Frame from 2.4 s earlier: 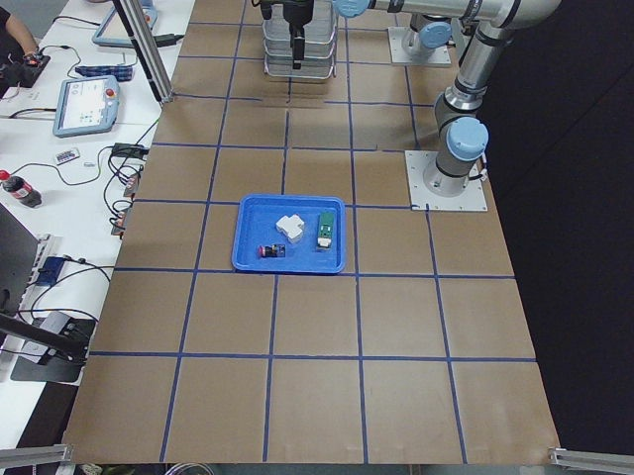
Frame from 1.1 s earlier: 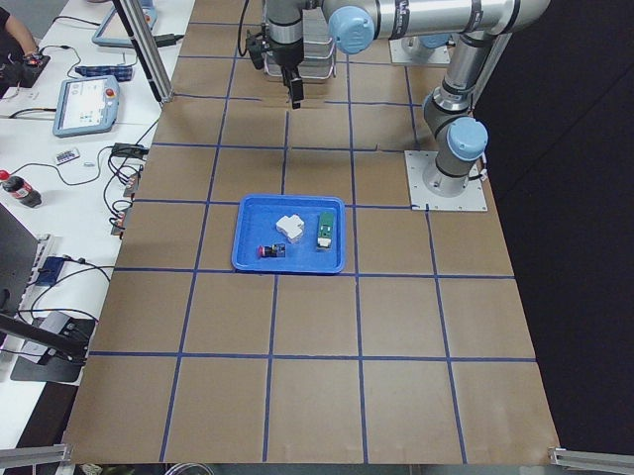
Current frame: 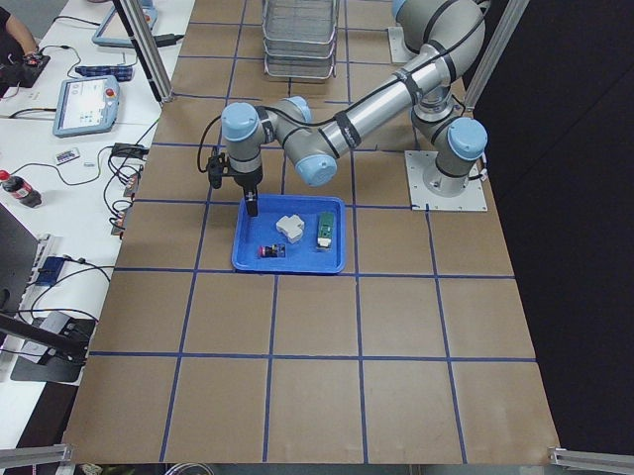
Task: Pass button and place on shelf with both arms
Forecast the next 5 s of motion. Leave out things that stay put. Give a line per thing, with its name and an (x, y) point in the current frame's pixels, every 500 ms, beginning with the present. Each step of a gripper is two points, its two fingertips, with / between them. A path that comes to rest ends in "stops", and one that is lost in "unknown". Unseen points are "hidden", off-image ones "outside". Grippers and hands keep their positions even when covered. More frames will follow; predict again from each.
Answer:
red and black push button: (271, 251) (271, 251) (271, 251) (269, 246) (265, 237) (262, 226) (267, 162) (273, 97) (281, 46) (294, 31) (302, 23)
wire mesh shelf tray: (300, 17) (300, 17) (300, 17) (300, 17) (300, 17) (300, 17) (300, 20) (299, 24) (299, 28) (299, 31) (298, 33)
robot's left gripper: (255, 215)/(253, 190) (257, 245)/(257, 219) (270, 254)/(270, 229) (275, 257)/(275, 235) (275, 251)/(275, 242) (266, 231)/(267, 221) (251, 162)/(254, 154) (259, 91)/(264, 85) (278, 44)/(286, 41) (299, 22)/(307, 22) (300, 27)/(309, 28)
robot's right gripper: outside outside outside outside outside outside outside (304, 0)/outside (301, 6)/outside (299, 9)/(307, 1) outside

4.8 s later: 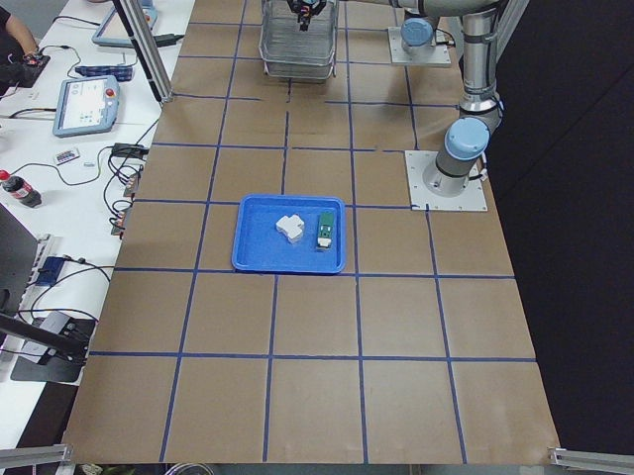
wire mesh shelf tray: (298, 33) (298, 33) (298, 33) (298, 33) (298, 33) (298, 32) (299, 30) (300, 25) (300, 17) stops
robot's left gripper: (301, 26)/(309, 27) (291, 17)/(312, 20) (270, 17)/(296, 16) (268, 52)/(288, 36) (282, 67)/(281, 43) (285, 55)/(281, 34) stops
robot's right gripper: (296, 5)/outside outside outside outside (298, 2)/outside (304, 9)/outside (305, 9)/outside (304, 3)/outside outside outside outside

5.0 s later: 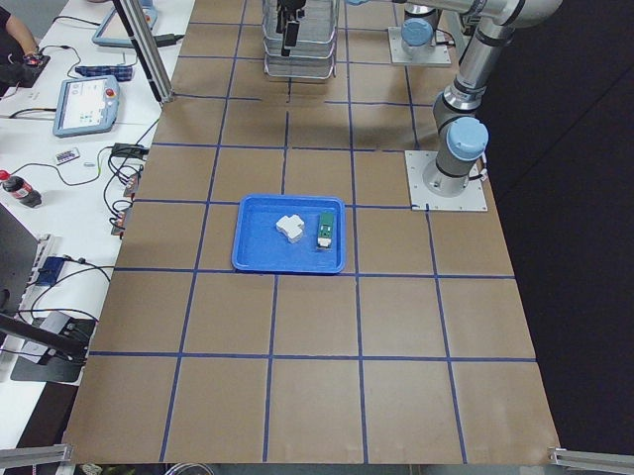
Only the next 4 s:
robot's left gripper: (285, 56)/(280, 36) (287, 52)/(283, 31) (291, 56)/(286, 36) (291, 60)/(286, 40) (293, 58)/(288, 38) (295, 60)/(290, 40) stops

